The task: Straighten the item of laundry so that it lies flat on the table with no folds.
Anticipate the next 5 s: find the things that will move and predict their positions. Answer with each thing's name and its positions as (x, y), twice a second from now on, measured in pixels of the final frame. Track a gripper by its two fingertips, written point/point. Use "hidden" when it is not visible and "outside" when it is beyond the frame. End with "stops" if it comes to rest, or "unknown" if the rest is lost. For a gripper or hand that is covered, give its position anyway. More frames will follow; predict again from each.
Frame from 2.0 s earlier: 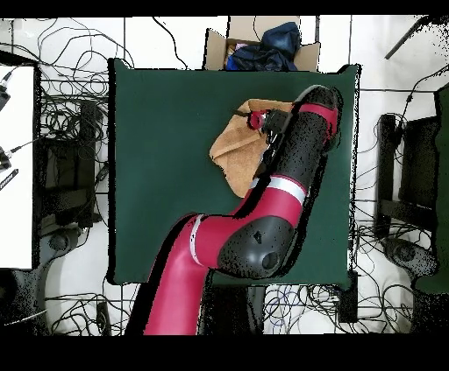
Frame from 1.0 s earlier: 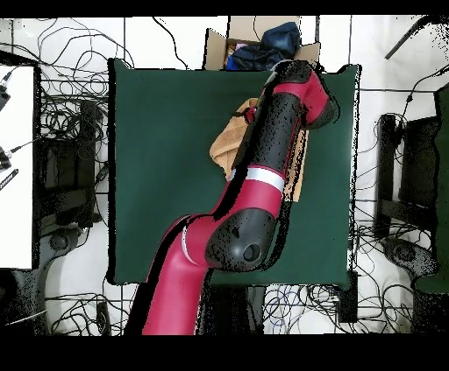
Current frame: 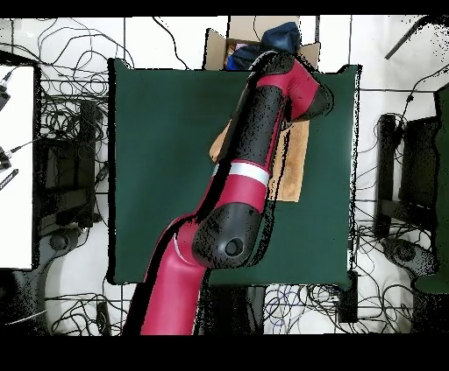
tan towel: (262, 149) (262, 149) (262, 149) (262, 149) (260, 150) (256, 150) (249, 149) stops
gripper: (231, 115)/(240, 110) (232, 116)/(241, 112) (235, 117)/(245, 116) (234, 118)/(245, 117) (227, 121)/(237, 121) (209, 125)/(221, 126) (189, 125)/(201, 125) (194, 129)/(206, 129) (204, 135)/(215, 136) (200, 131)/(211, 132) (197, 128)/(209, 129)

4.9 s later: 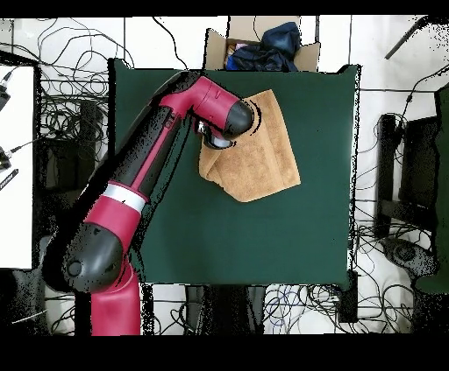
gripper: (198, 128)/(209, 129) (193, 132)/(205, 134) (192, 130)/(204, 133) (190, 120)/(203, 124) (188, 117)/(201, 121) (205, 121)/(218, 125) (233, 125)/(246, 129) (251, 108)/(265, 112) (248, 99)/(262, 101) (240, 109)/(253, 110) (230, 120)/(243, 121)

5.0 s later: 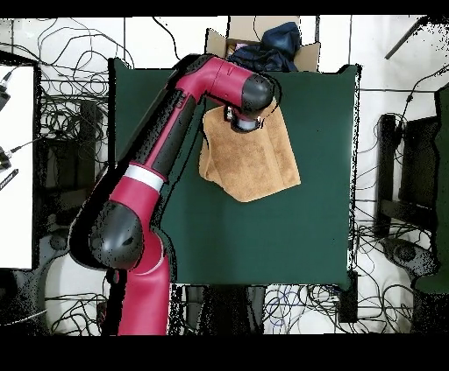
gripper: (231, 120)/(243, 121) (222, 129)/(234, 130) (207, 130)/(219, 131) (196, 128)/(208, 129) (189, 128)/(201, 129) (183, 133)/(194, 135) (183, 133)/(194, 134) (196, 129)/(208, 130) (232, 129)/(244, 131) (234, 135)/(246, 136) (228, 136)/(240, 136)

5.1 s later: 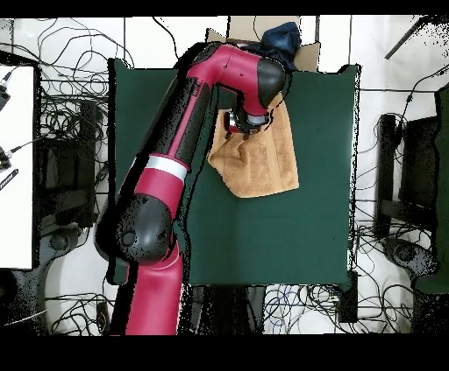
gripper: (228, 138)/(240, 138) (241, 152)/(253, 148) (258, 157)/(268, 150) (267, 153)/(277, 146) (270, 156)/(279, 148) (269, 161)/(278, 153) (270, 163)/(279, 156) (270, 167)/(279, 160) (275, 174)/(284, 167) (290, 187)/(299, 179) (304, 195)/(313, 188)

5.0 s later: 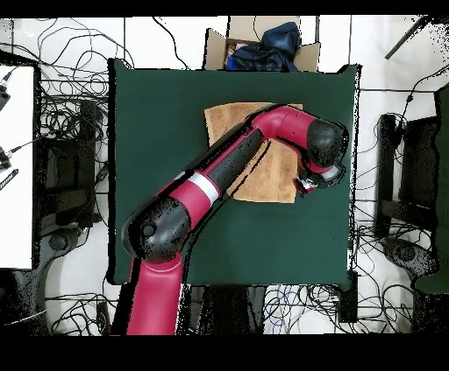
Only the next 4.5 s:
gripper: (304, 195)/(313, 188) (302, 189)/(312, 182) (287, 177)/(297, 170) (275, 163)/(285, 156) (277, 151)/(287, 143) (275, 151)/(284, 143) (271, 151)/(280, 144) (272, 151)/(281, 143) (275, 151)/(283, 142) (276, 152)/(284, 143)

